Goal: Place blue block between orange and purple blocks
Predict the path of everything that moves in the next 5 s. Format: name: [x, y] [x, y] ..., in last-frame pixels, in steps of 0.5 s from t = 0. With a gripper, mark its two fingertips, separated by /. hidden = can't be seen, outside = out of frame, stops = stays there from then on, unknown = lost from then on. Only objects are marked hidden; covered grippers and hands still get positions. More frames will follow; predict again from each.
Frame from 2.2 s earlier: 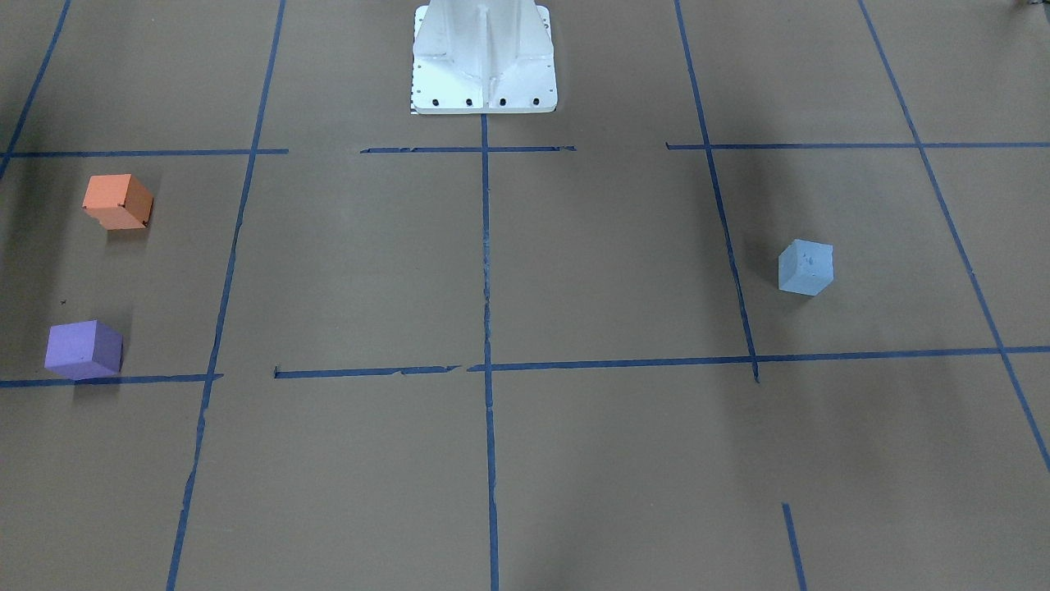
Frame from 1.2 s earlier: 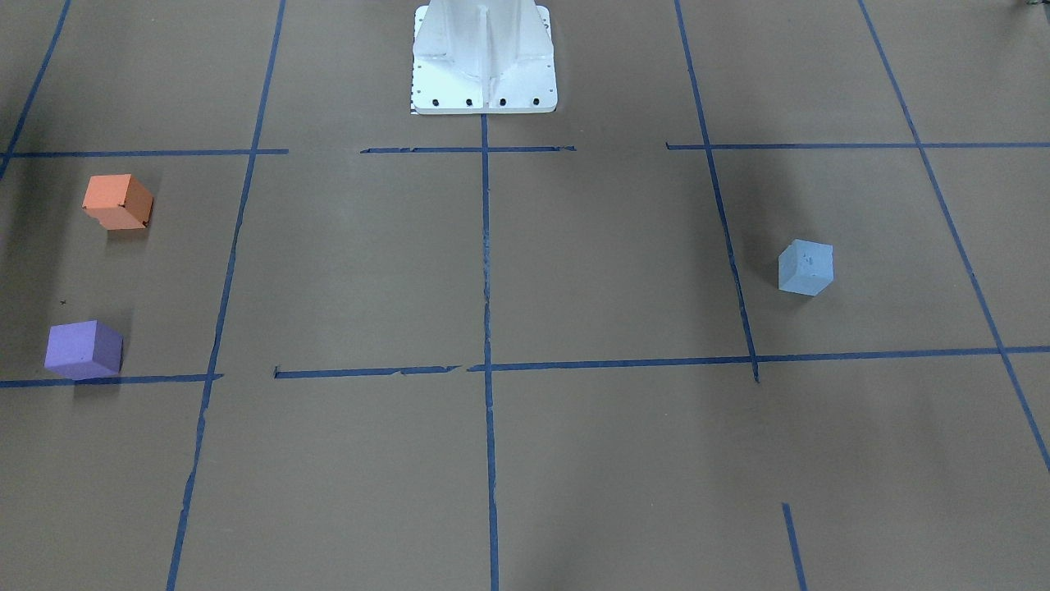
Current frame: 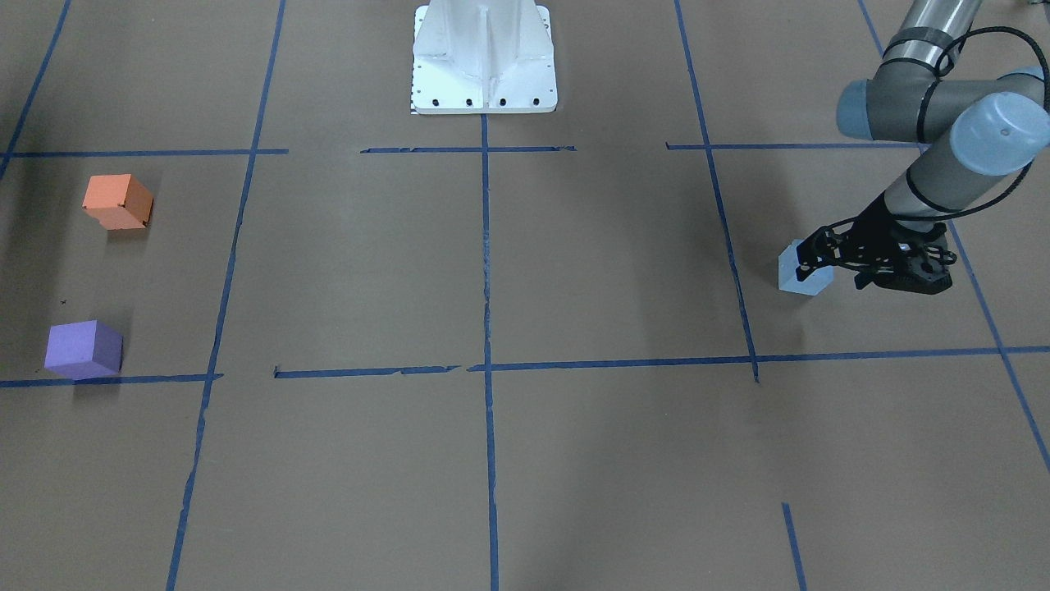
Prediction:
light blue block: [806, 268] [802, 268] [798, 269] hidden hidden hidden hidden hidden [489, 258] stops
robot's left gripper: [855, 286]/[801, 278] [823, 284]/[770, 277] [814, 282]/[769, 277] [757, 290]/[726, 288] [581, 276]/[549, 277] [505, 264]/[474, 265] [506, 269]/[466, 270] [562, 266]/[500, 268] [760, 292]/[693, 286] outside/[982, 273] outside
robot's right gripper: outside outside outside outside outside outside outside outside outside outside [91, 277]/[18, 290]

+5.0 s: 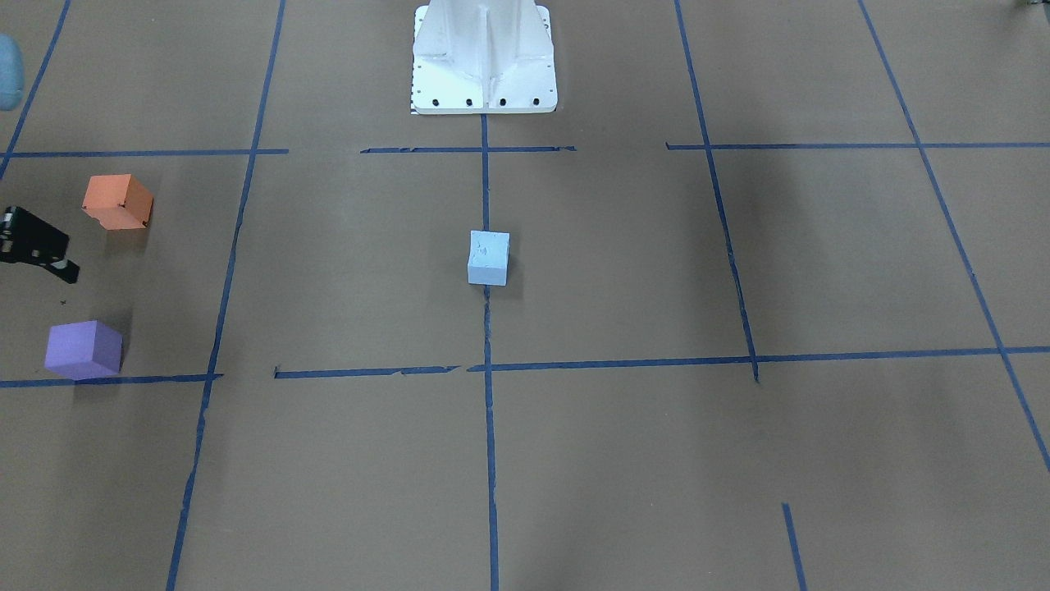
light blue block: [489, 258] [489, 258] [489, 258] [489, 258] [489, 258] [489, 258] [460, 262] [330, 279] [199, 296] [141, 287] [109, 268]
robot's right gripper: [74, 277]/[0, 289] [269, 255]/[202, 266] [433, 238]/[368, 242] [517, 252]/[456, 249] [520, 261]/[462, 256] [513, 269]/[458, 263] [508, 273]/[467, 269] [437, 296]/[404, 293] [246, 312]/[208, 315] [124, 284]/[87, 288] [110, 273]/[75, 274]

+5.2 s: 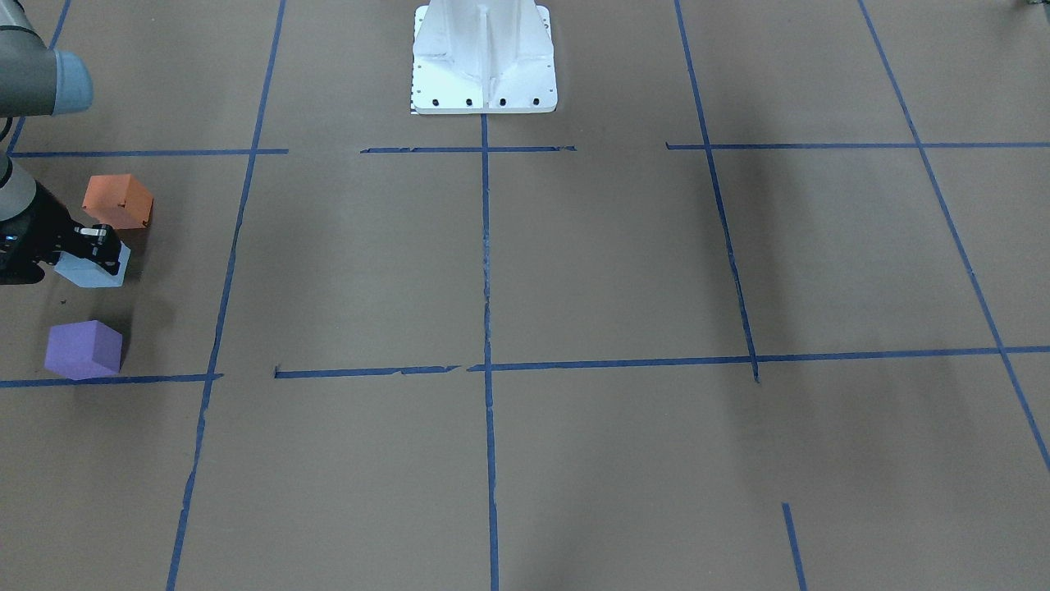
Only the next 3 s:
robot's right gripper: [116, 270]/[82, 271] [131, 267]/[82, 269] [121, 270]/[58, 272] outside outside outside outside

